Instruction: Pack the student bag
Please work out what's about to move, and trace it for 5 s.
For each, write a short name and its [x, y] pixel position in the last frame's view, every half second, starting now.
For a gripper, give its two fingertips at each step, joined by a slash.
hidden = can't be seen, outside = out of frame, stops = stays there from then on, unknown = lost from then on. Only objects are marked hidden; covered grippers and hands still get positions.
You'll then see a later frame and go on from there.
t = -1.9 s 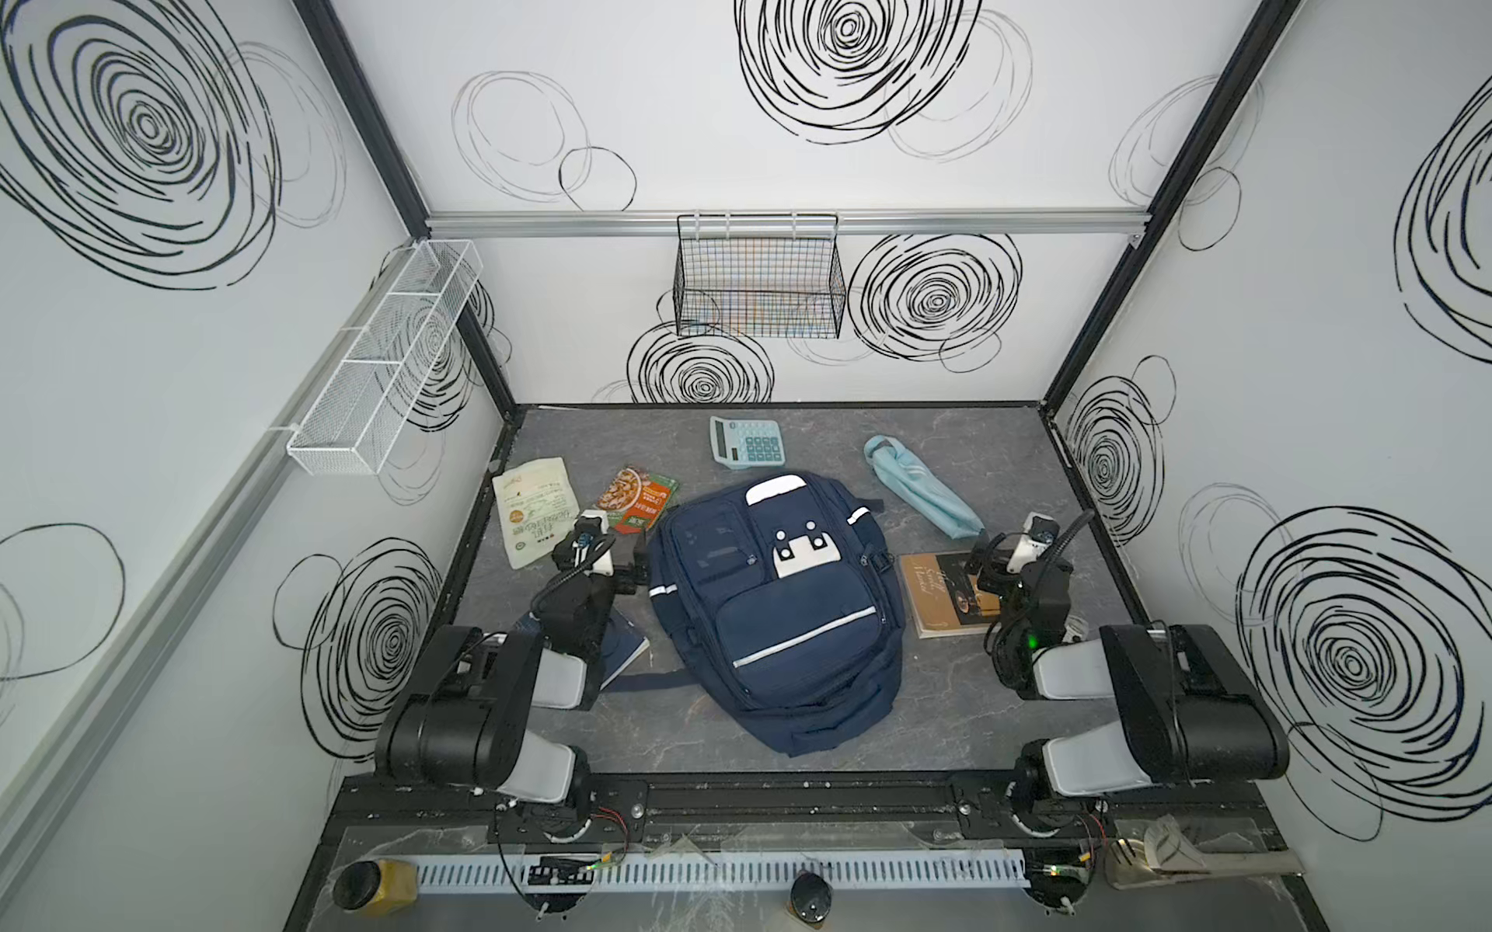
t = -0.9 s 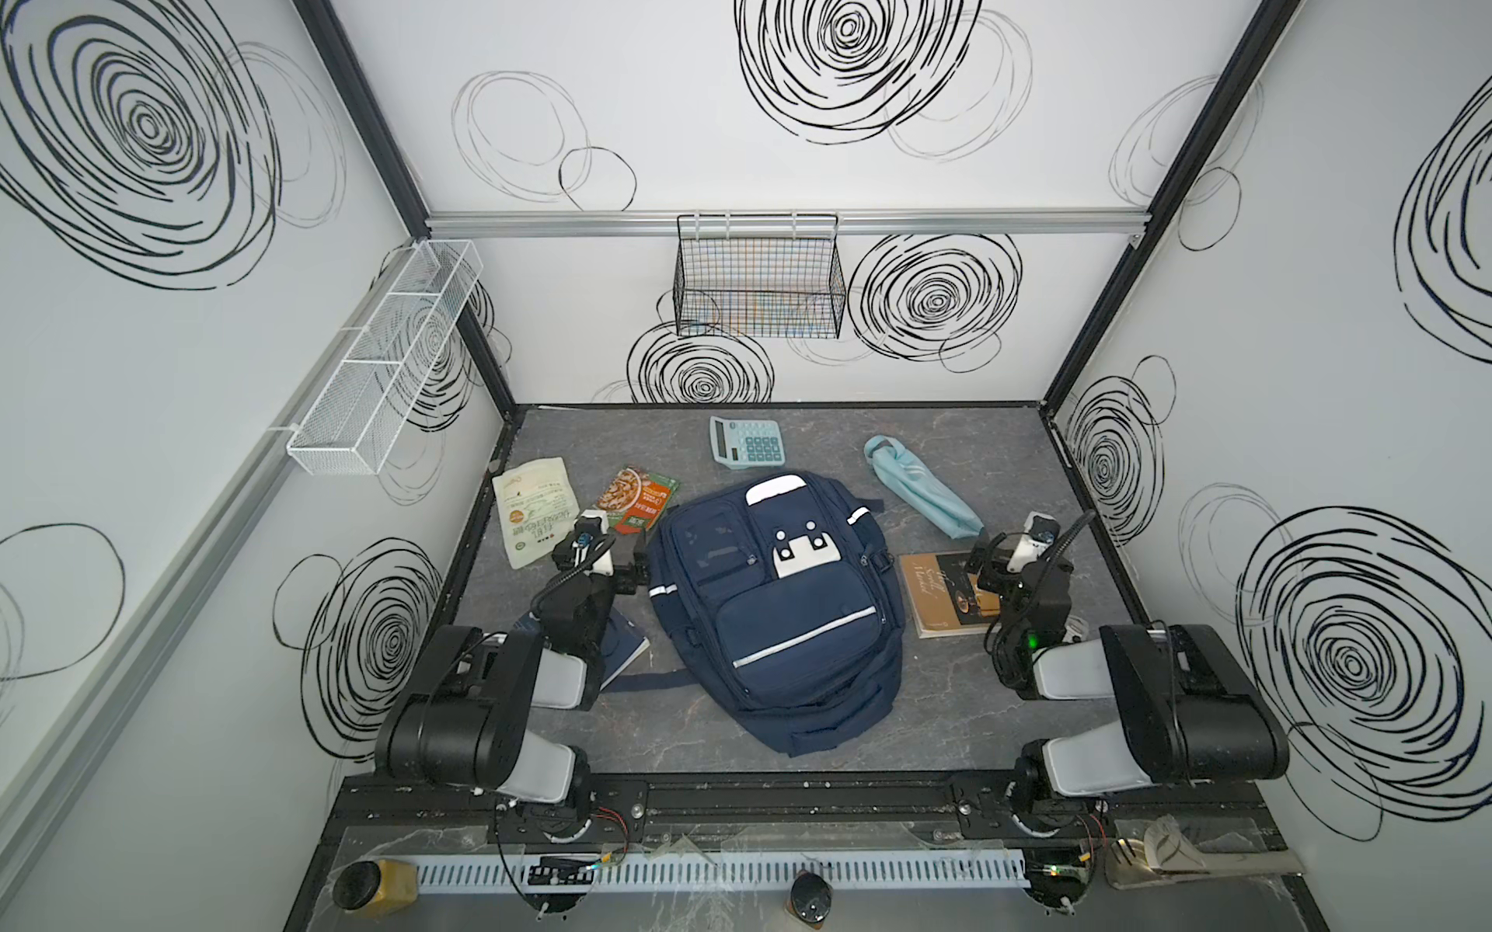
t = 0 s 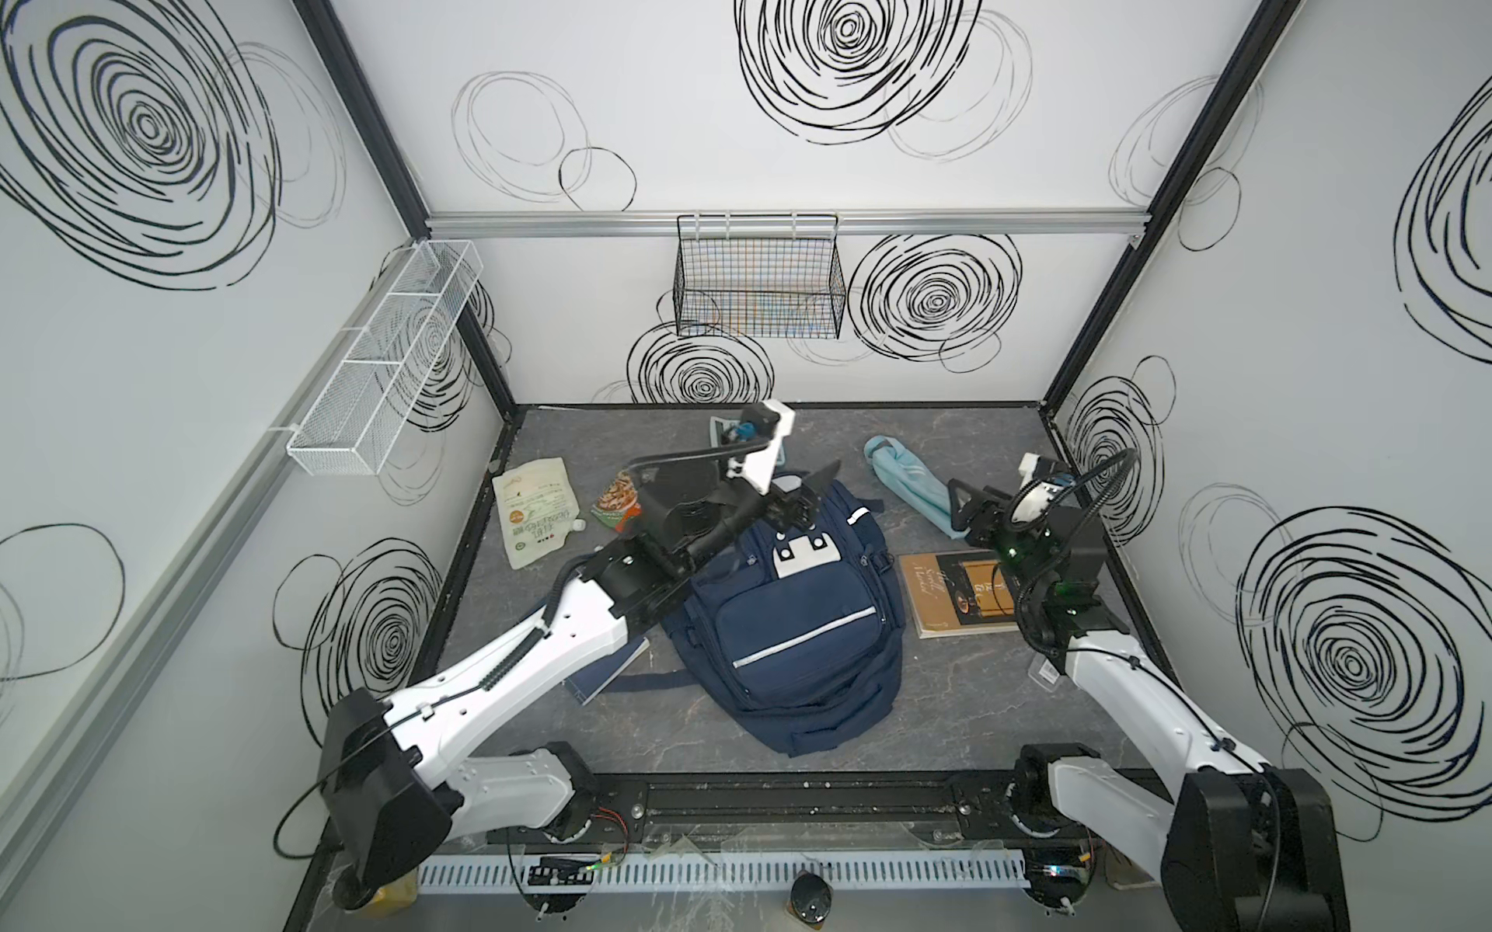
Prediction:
navy backpack: [776, 610] [776, 610] [776, 610] [776, 610] [776, 610] [773, 604] [768, 596] [756, 603] stops
left gripper: [825, 468]/[837, 473] [854, 606]/[842, 619] [872, 669]/[842, 685] [865, 651]/[836, 669] [868, 662]/[838, 677] [850, 649]/[826, 663] [825, 627]/[810, 641] [789, 646]/[781, 657] [770, 647]/[763, 656] [763, 644]/[756, 653] [755, 641]/[748, 651]
right gripper: [949, 487]/[986, 489] [926, 557]/[958, 543] [928, 588]/[953, 571] [932, 582]/[958, 564] [931, 584]/[956, 565] [931, 572]/[959, 556] [932, 555]/[962, 543] [906, 562]/[937, 548] [872, 573]/[900, 561] [857, 579]/[874, 558] [852, 584]/[868, 559]

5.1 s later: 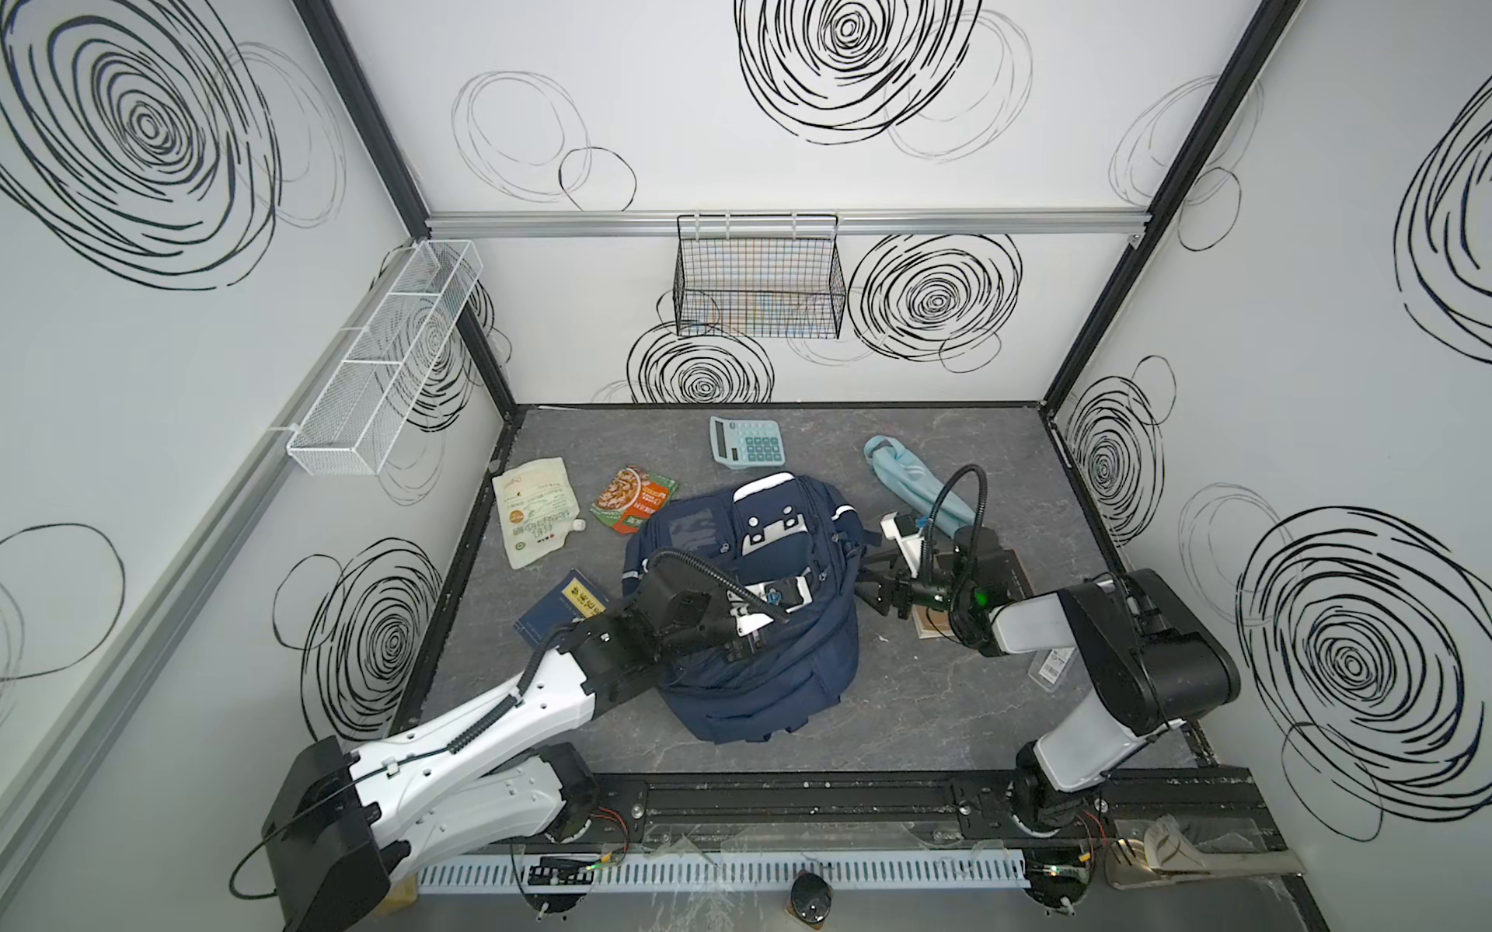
left gripper: [753, 641]/[746, 650] [753, 641]/[746, 650] [753, 641]/[746, 650] [753, 641]/[746, 650] [753, 640]/[746, 649] [759, 634]/[752, 643] [777, 623]/[770, 632] [793, 614]/[785, 625] [809, 606]/[800, 617] [815, 600]/[792, 621] [848, 599]/[811, 626]
right gripper: [851, 585]/[867, 559] [856, 582]/[865, 564] [857, 581]/[865, 566] [859, 579]/[865, 568] [861, 576]/[865, 567] [864, 573]/[870, 561] [870, 587]/[878, 573] [862, 607]/[871, 593] [853, 627]/[865, 613] [851, 633]/[863, 619] [852, 641]/[863, 630]

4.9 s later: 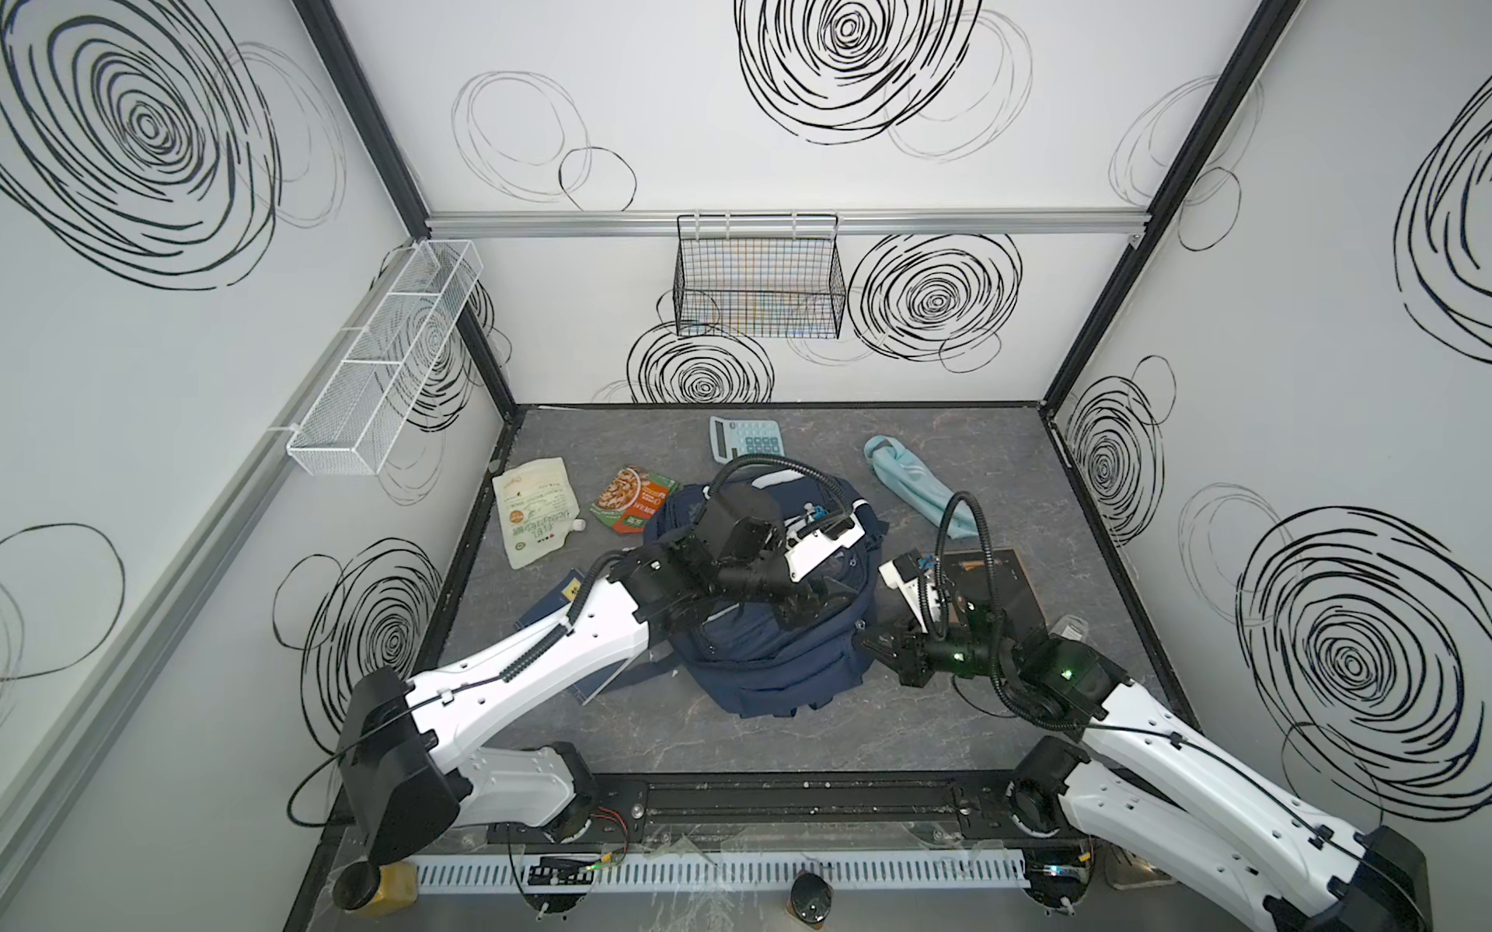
navy backpack: [767, 589] [767, 592] [767, 592] [765, 590] [766, 586] [768, 581] [772, 578] [766, 563] stops
left gripper: [846, 596]/[809, 624] [853, 610]/[818, 634] [858, 608]/[816, 631] [853, 611]/[828, 628] [851, 607]/[835, 620] [851, 598]/[841, 610] [854, 587]/[847, 599] [847, 562]/[842, 573] stops
right gripper: [851, 641]/[863, 629] [856, 641]/[863, 631] [858, 641]/[865, 631] [846, 644]/[853, 635] [842, 642]/[849, 633] [843, 637]/[850, 628] [850, 630]/[857, 621] [848, 637]/[866, 620] [837, 623]/[861, 606] [832, 594]/[858, 581] [828, 584]/[852, 574]

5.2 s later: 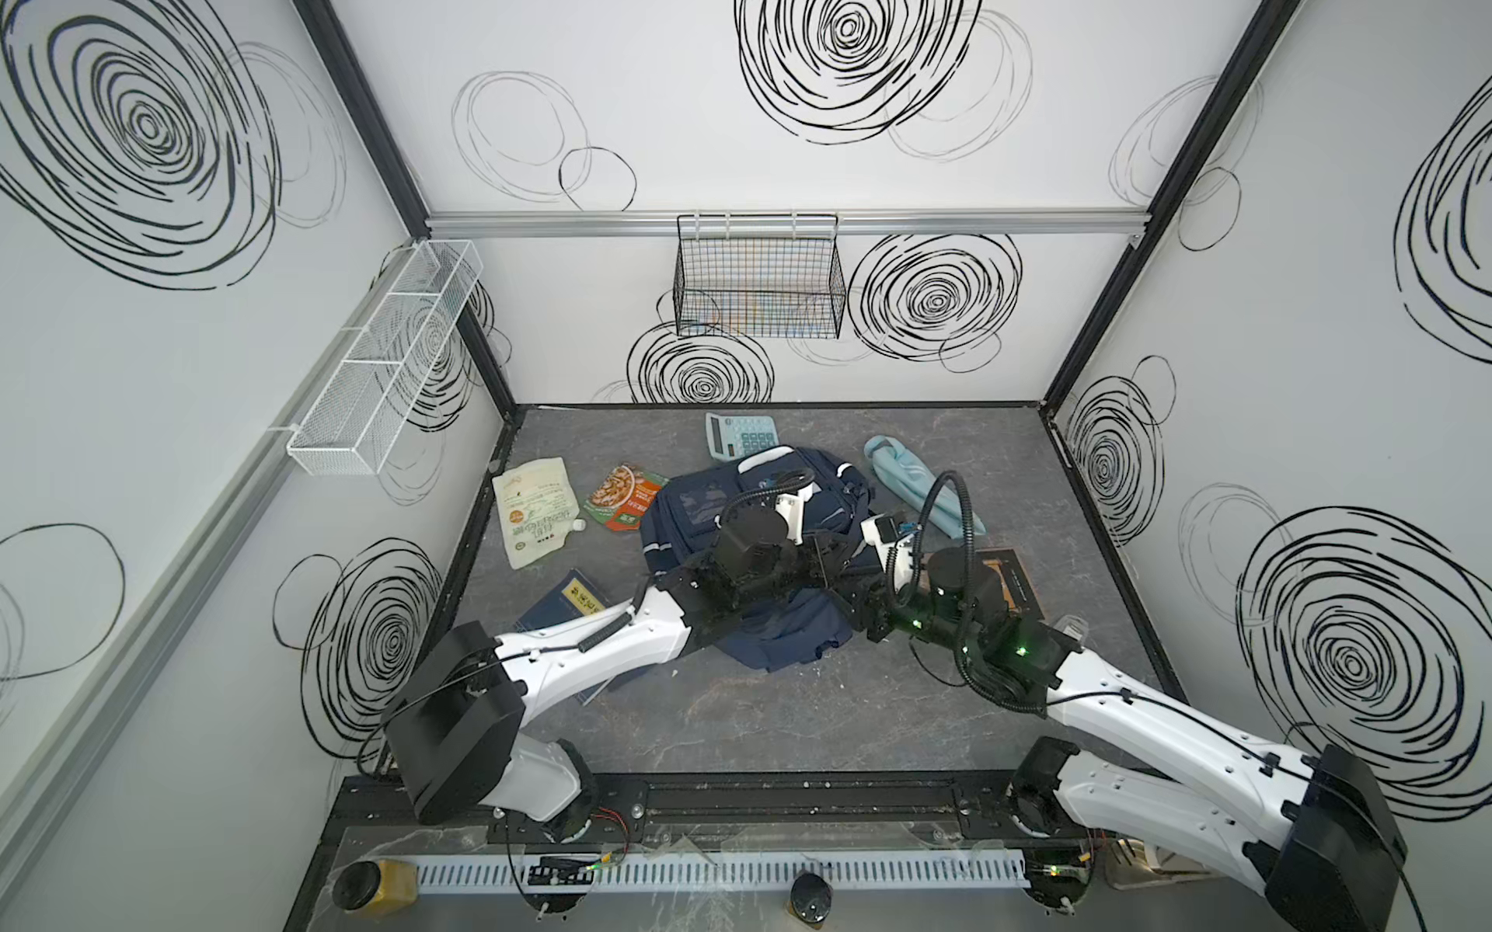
left gripper: [846, 557]/[842, 569] [846, 555]/[842, 567] [846, 553]/[842, 565] [849, 548]/[841, 566] [848, 561]/[828, 590] [854, 574]/[835, 598] [860, 568]/[850, 583] [862, 548]/[856, 559] [858, 524]/[854, 535] [852, 516]/[844, 530] [845, 517]/[832, 537]
right gripper: [825, 585]/[849, 576] [836, 584]/[851, 576] [845, 583]/[854, 576] [851, 586]/[858, 579] [860, 596]/[867, 589] [864, 598]/[871, 591] [865, 600]/[872, 593] [850, 610]/[857, 603] [813, 626]/[820, 619] [799, 646]/[806, 638] [805, 667]/[812, 658]

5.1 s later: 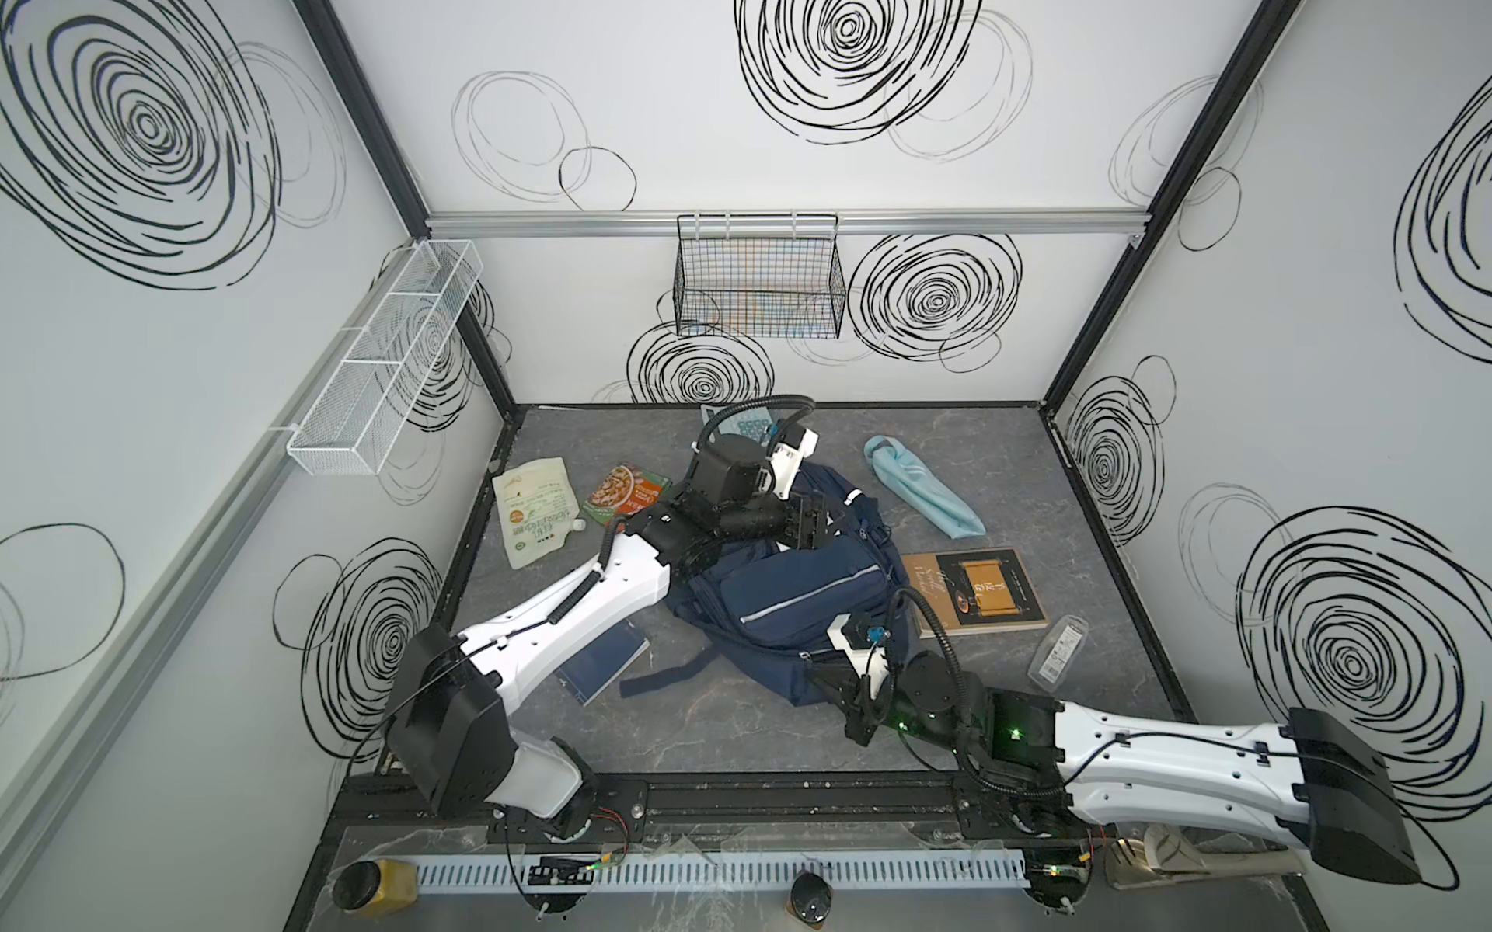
navy backpack: [781, 580] [781, 577] [781, 573] [782, 566] [786, 555] [794, 551] [787, 554] [769, 557] [762, 571] stops
left gripper: [844, 517]/[830, 538] [843, 558]/[827, 576] [842, 598]/[825, 614] [832, 614]/[818, 627] [826, 592]/[816, 603] [840, 562]/[832, 575] [847, 543]/[840, 558] [844, 536]/[837, 552] [849, 578]/[832, 603] [940, 555]/[917, 582] [967, 578]/[956, 599]
right gripper: [807, 671]/[814, 662] [810, 665]/[817, 655] [814, 658]/[821, 649] [812, 650]/[819, 641] [810, 630]/[819, 622] [822, 630]/[832, 621] [817, 654]/[833, 642] [795, 685]/[823, 666] [909, 580]/[940, 569] [973, 597]/[998, 576] [965, 613]/[989, 596]

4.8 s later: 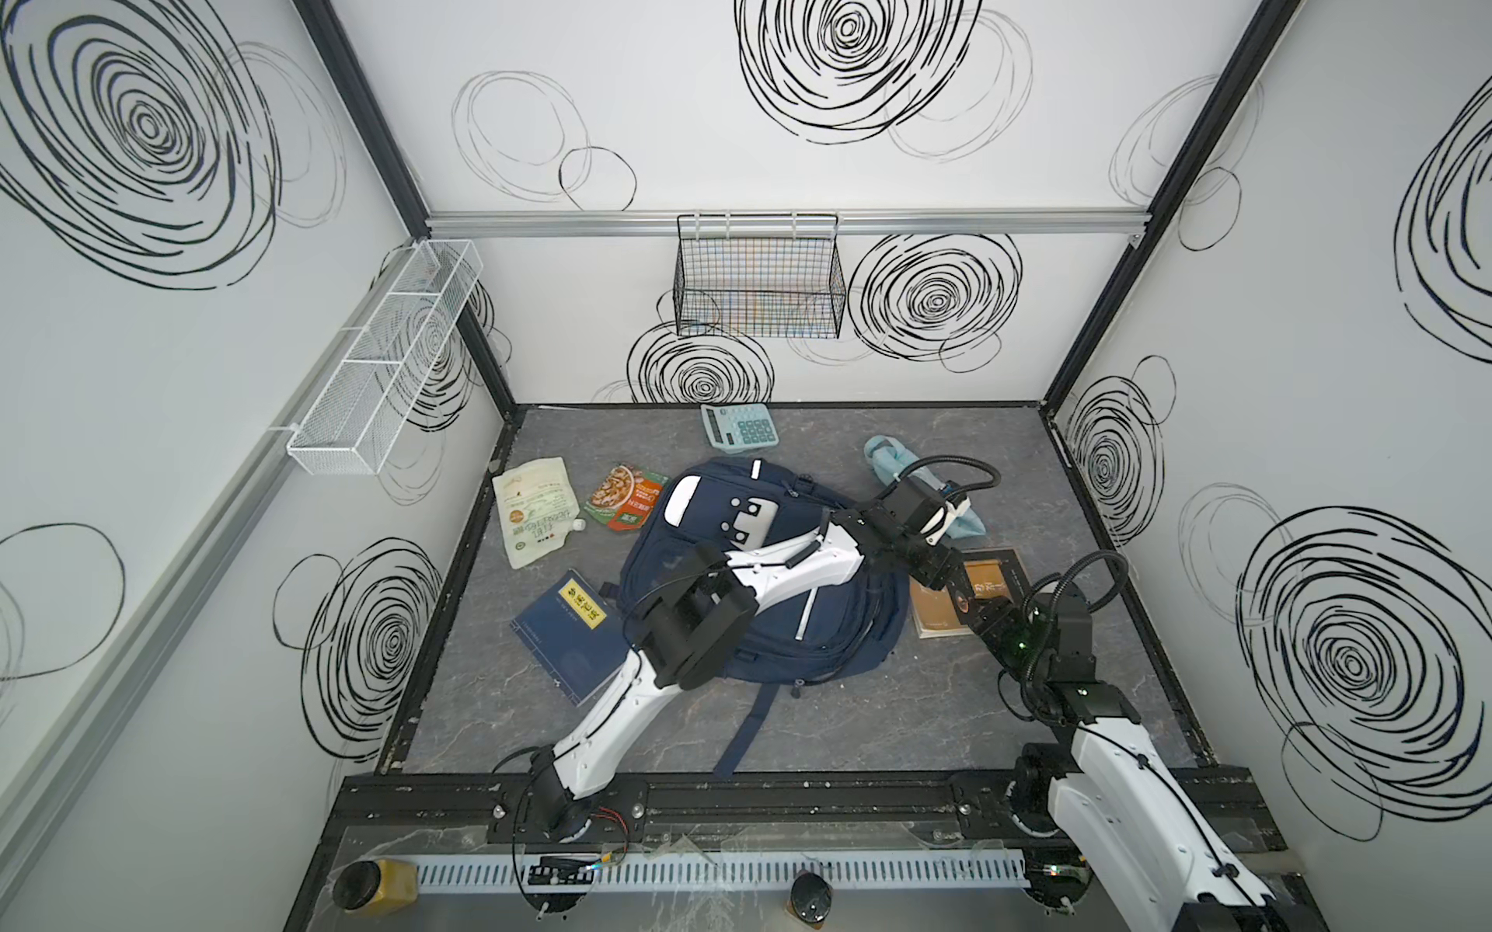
brown and black book: [972, 592] [972, 592] [974, 594] [974, 594] [975, 594] [977, 594] [978, 594] [978, 586] [977, 573] [975, 563] [979, 543]
left gripper: [965, 573]/[954, 594] [970, 585]/[961, 606] [972, 585]/[963, 606] [972, 585]/[963, 606] [972, 584]/[962, 605] [970, 583]/[961, 601] [968, 581]/[959, 598] [957, 567]/[947, 582] [938, 545]/[929, 559] [948, 544]/[937, 558] [947, 534]/[932, 548]
right gripper: [963, 613]/[988, 596] [967, 613]/[991, 596] [987, 610]/[1002, 596] [988, 610]/[1002, 596] [989, 611]/[1003, 597] [993, 612]/[1006, 599] [996, 612]/[1008, 600] [995, 600]/[1007, 588] [992, 580]/[1003, 566] [987, 566]/[999, 552] [991, 548]/[1002, 534]

